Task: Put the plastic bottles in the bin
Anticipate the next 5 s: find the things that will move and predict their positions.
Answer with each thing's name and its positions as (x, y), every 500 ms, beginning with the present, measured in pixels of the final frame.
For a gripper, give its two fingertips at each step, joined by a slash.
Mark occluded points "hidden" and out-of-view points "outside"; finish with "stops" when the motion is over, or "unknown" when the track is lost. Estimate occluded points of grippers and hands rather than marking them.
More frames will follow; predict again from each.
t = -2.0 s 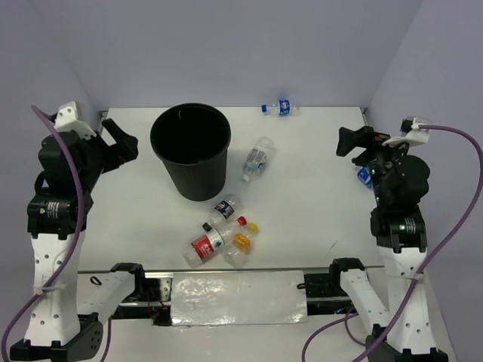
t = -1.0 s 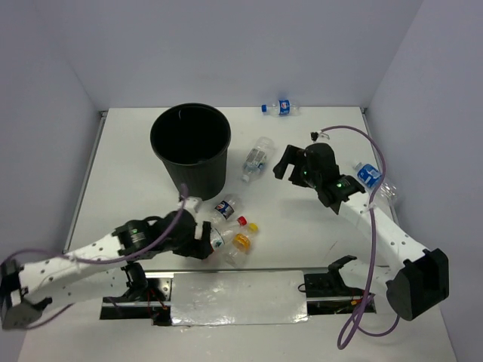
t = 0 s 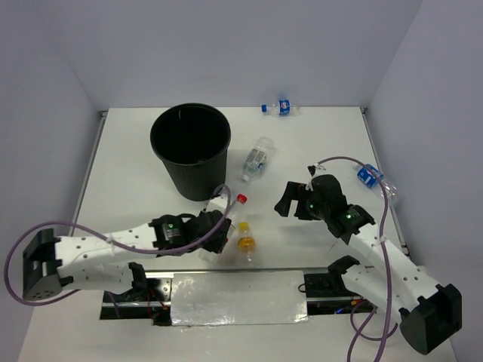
red-capped cola bottle: (220, 230) (204, 119) (193, 159) hidden hidden hidden (202, 159) (202, 160) (202, 158) stops
yellow-capped bottle: (247, 245) (247, 245) (245, 244) (257, 158) (199, 117) (206, 150) hidden hidden hidden hidden hidden
black-capped dark-label bottle: (216, 207) (216, 207) (216, 207) (216, 207) (216, 207) (218, 207) (223, 205) (234, 184) (177, 81) (189, 106) (186, 148)
robot's left gripper: (215, 235)/(225, 240) (198, 131)/(213, 131) (168, 122)/(198, 118) (160, 176)/(186, 174) (181, 209)/(205, 211) (192, 204)/(216, 210) (204, 211)/(223, 219) (239, 215)/(250, 224) (167, 99)/(186, 98) (167, 117)/(193, 120) (154, 100)/(186, 103)
robot's right gripper: (275, 207)/(298, 210) (246, 235)/(270, 229) (236, 249)/(258, 241) (248, 171)/(265, 170) (179, 106)/(207, 99) (239, 125)/(266, 115) (268, 142)/(295, 134) (294, 139)/(323, 138) (284, 145)/(308, 155) (252, 145)/(273, 156) (254, 155)/(268, 161)

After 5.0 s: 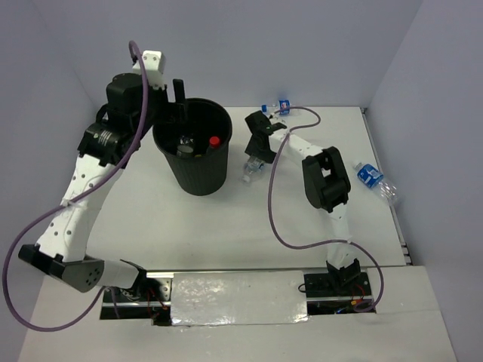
black-capped dark-label bottle: (186, 148) (193, 149) (194, 149) (196, 149) (197, 149) (197, 149) (197, 149) (197, 149) (197, 149) (197, 149) hidden
clear white-capped bottle: (257, 159) (268, 80) (211, 84) (195, 131) (190, 153) stops
large blue-label bottle: (375, 181) (375, 181) (375, 181) (375, 181) (375, 181) (375, 181) (375, 181) (375, 179) (371, 141) (245, 72) (197, 113)
robot's left gripper: (154, 100)/(186, 103) (145, 179)/(172, 173) (144, 185)/(170, 178) (144, 171)/(170, 164) (155, 149)/(183, 145) (151, 140)/(180, 139) (152, 142)/(181, 141) (142, 145)/(172, 141) (141, 151)/(169, 144) (123, 163)/(151, 150) (112, 166)/(136, 150)
robot's right gripper: (254, 155)/(268, 161) (263, 72)/(282, 76) (189, 95)/(215, 87) (277, 84)/(306, 74) (351, 157)/(380, 147) (362, 172)/(389, 166) (367, 183)/(390, 172) (367, 181)/(385, 172) (354, 126)/(372, 122) (220, 70)/(236, 57) (175, 121)/(191, 106)

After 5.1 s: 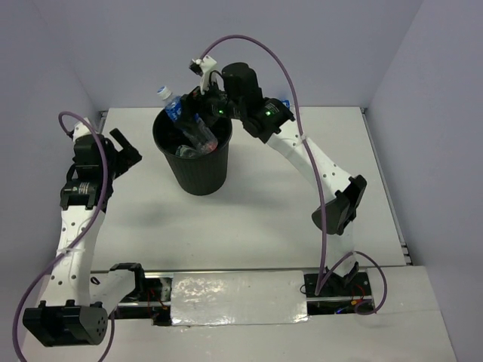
red-capped cola bottle: (203, 160) (213, 150) stops
large blue-label bottle: (188, 121) (196, 137) stops
small blue-capped bottle: (281, 108) (281, 108) (281, 108) (281, 108) (281, 109) (280, 121) (276, 140) (260, 139) (242, 132) (251, 137) (266, 130)
robot's left gripper: (112, 166)/(135, 150) (109, 161)/(132, 145) (111, 152)/(134, 138) (112, 151)/(135, 137) (114, 153)/(137, 139) (112, 156)/(136, 142) (112, 155)/(136, 142) (115, 158)/(139, 146) (115, 159)/(138, 146) (113, 160)/(137, 146) (112, 164)/(136, 150)
robot's right gripper: (174, 123)/(192, 106) (222, 78)/(245, 65) (262, 84)/(285, 76) (276, 80)/(296, 85) (269, 92)/(286, 98) (270, 119)/(291, 121) (262, 94)/(286, 94) (258, 128)/(281, 126) (236, 121)/(257, 124) (241, 136)/(260, 139) (257, 148)/(274, 148)

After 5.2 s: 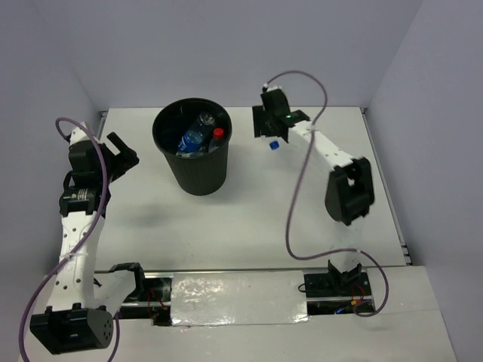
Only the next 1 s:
small blue-capped bottle: (271, 127) (201, 95) (194, 126)
robot's right gripper: (258, 131)/(276, 129) (190, 91)/(208, 77) (178, 121)/(199, 103)

